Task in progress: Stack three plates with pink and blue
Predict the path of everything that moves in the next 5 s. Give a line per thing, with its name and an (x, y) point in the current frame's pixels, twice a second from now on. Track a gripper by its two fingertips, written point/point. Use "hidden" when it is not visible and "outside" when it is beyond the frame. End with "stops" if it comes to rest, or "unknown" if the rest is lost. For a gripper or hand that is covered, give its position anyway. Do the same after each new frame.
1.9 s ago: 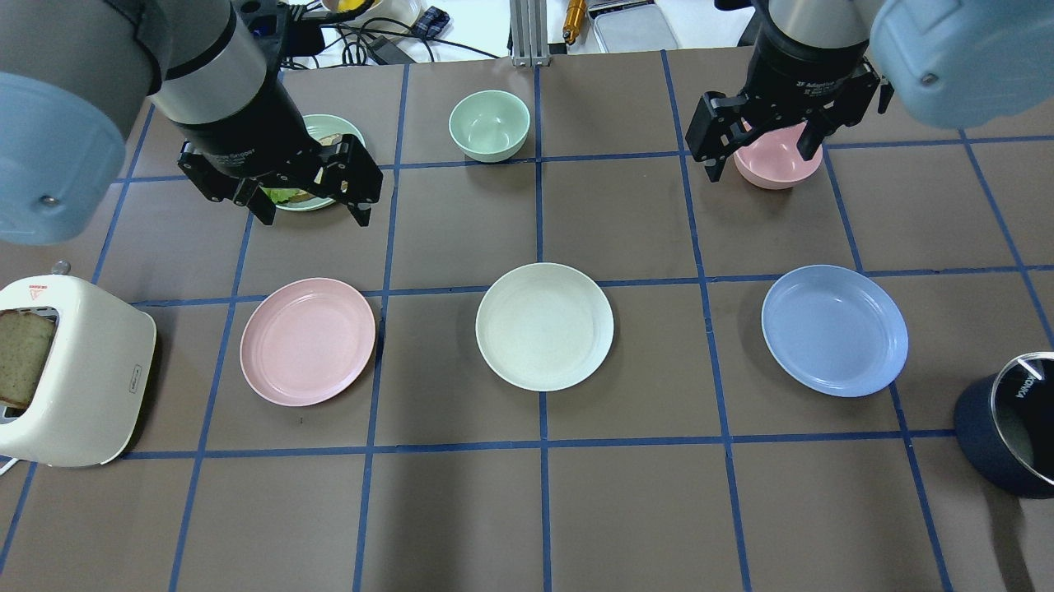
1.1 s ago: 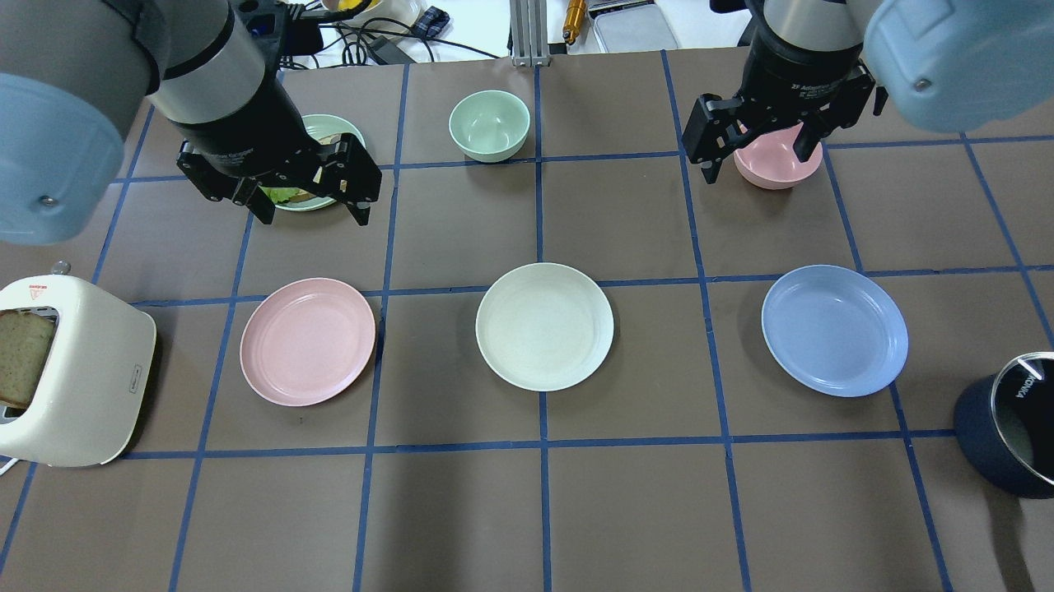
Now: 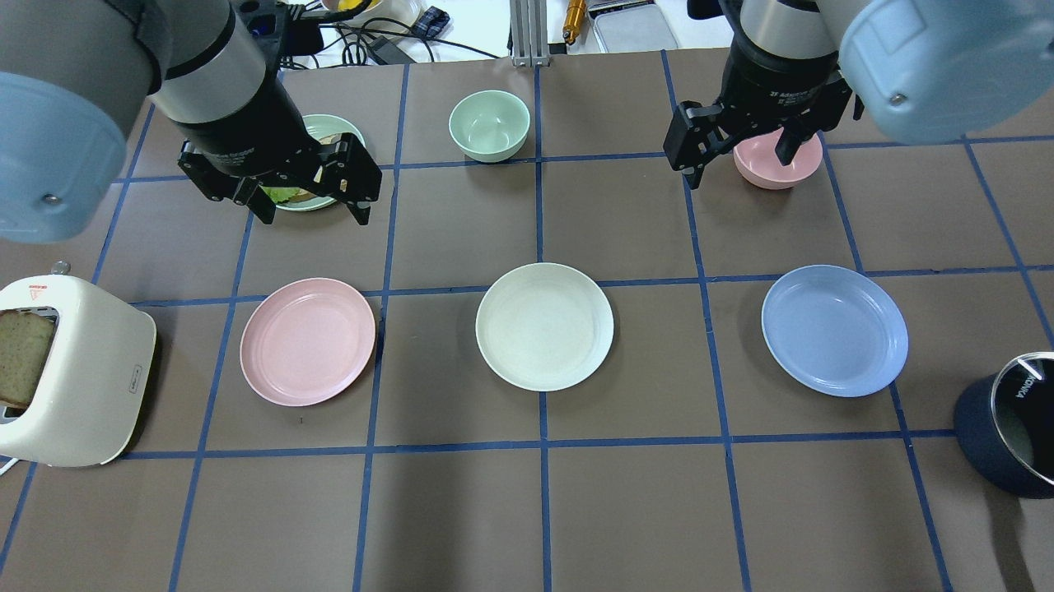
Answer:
robot's left gripper: (276, 216)/(363, 217) (277, 217)/(364, 217) (278, 217)/(364, 218) (278, 218)/(364, 218) (279, 218)/(365, 218) (288, 223)/(371, 223) (307, 260)/(382, 262) (317, 284)/(385, 286) (337, 311)/(389, 313) (350, 322)/(383, 322) (357, 328)/(386, 328)
robot's right gripper: (694, 181)/(778, 160) (693, 181)/(777, 160) (700, 180)/(783, 159) (709, 178)/(793, 158) (787, 171)/(873, 164) (858, 223)/(937, 222) (873, 260)/(940, 254) (871, 286)/(928, 276) (858, 304)/(905, 295) (866, 310)/(903, 301) (881, 319)/(891, 317)

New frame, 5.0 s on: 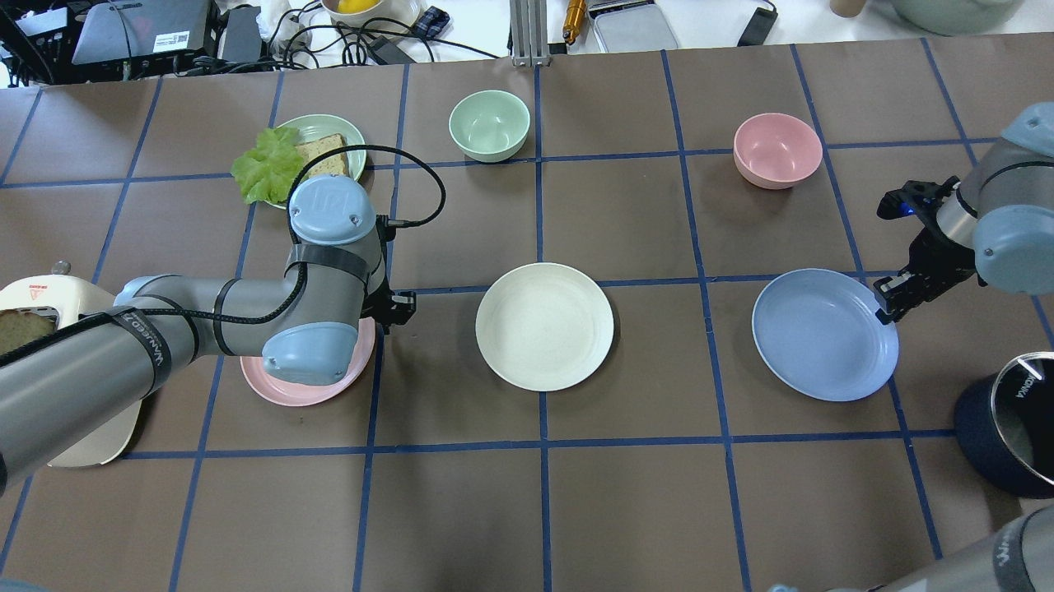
pink plate: (308, 342) (306, 342) (306, 339) (318, 314) (338, 288) (402, 277) (449, 282) (489, 298) (530, 315) (542, 319) (545, 321)
blue plate: (825, 334) (825, 334) (825, 334) (825, 333) (827, 330) (844, 302) (855, 281) stops
robot's left gripper: (356, 328)/(386, 327) (364, 332)/(379, 332) (368, 334)/(371, 334) (374, 323)/(376, 323) (412, 287)/(415, 288) (483, 271)/(486, 272) (560, 287)/(563, 287) (602, 300)/(604, 300) (605, 310)/(607, 310) stops
robot's right gripper: (880, 318)/(891, 316) (888, 322)/(895, 321) (882, 324)/(899, 322) (877, 325)/(896, 323) (887, 320)/(890, 320) (916, 283)/(918, 283) (929, 260)/(932, 260) stops

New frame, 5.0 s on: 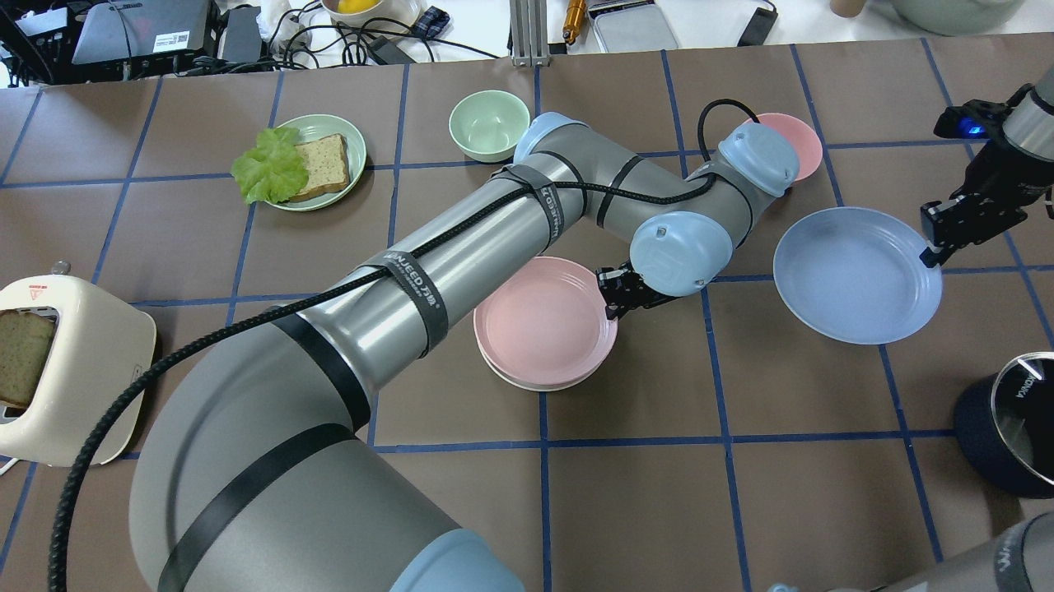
blue plate: (858, 275) (858, 275) (857, 276) (856, 276) (845, 273) (803, 270) (741, 266) (675, 258) (615, 262) (578, 293) (569, 304)
robot's left gripper: (609, 313)/(611, 313) (608, 314)/(610, 314) (606, 313)/(609, 313) (595, 305)/(624, 306) (565, 260)/(625, 262) (498, 213)/(567, 216) (410, 217)/(487, 226) (353, 221)/(436, 224) (312, 204)/(400, 196) (294, 192)/(383, 181) (268, 181)/(357, 179)
robot's right gripper: (927, 262)/(930, 262) (927, 262)/(930, 262) (926, 264)/(929, 263) (926, 264)/(928, 264) (920, 262)/(923, 262) (879, 265)/(881, 265) (813, 257)/(816, 257) (745, 240)/(748, 241) (684, 260)/(687, 260) (646, 293)/(649, 293) (636, 308)/(639, 308)

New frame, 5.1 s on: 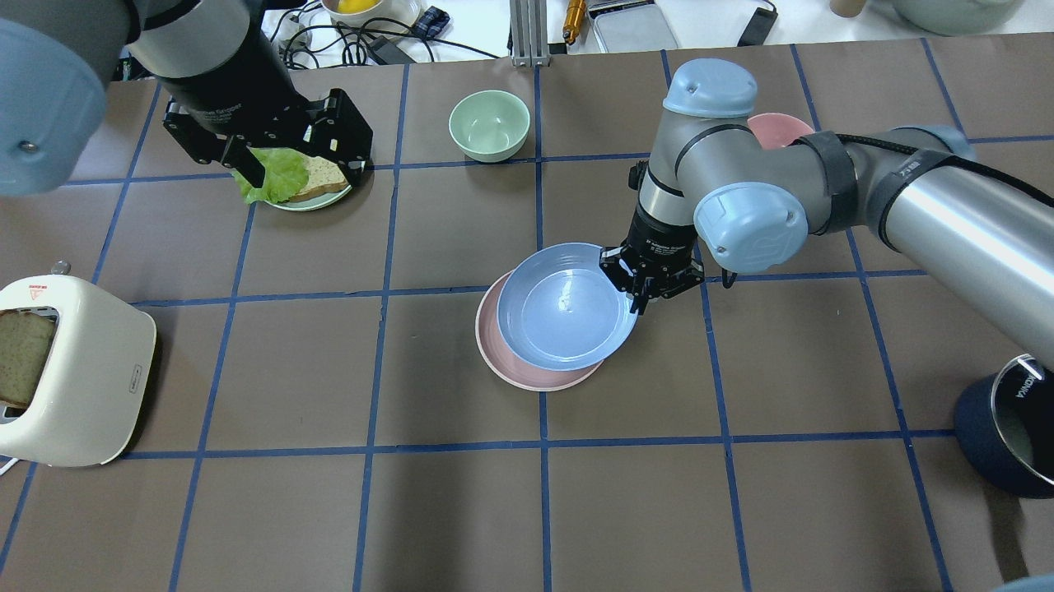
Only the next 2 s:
blue plate: (568, 306) (549, 321) stops
robot's right gripper: (635, 310)/(639, 310) (621, 295)/(656, 301) (671, 216)/(738, 214) (760, 167)/(842, 158) (738, 167)/(829, 164)

